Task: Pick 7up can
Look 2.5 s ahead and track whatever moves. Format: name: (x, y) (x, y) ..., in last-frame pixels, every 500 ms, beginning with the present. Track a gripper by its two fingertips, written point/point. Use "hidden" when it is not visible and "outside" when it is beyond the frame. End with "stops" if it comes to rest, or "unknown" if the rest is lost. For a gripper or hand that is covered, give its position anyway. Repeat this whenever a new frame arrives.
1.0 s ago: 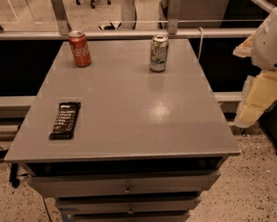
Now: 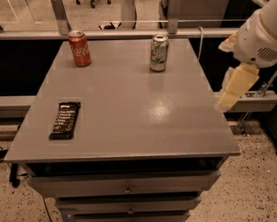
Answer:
white robot gripper with yellow fingers: (219, 109)/(220, 47) (198, 92)/(206, 42) (185, 78)/(199, 39) (172, 68)/(190, 38) (161, 63)/(180, 38) (155, 57)/(170, 39)

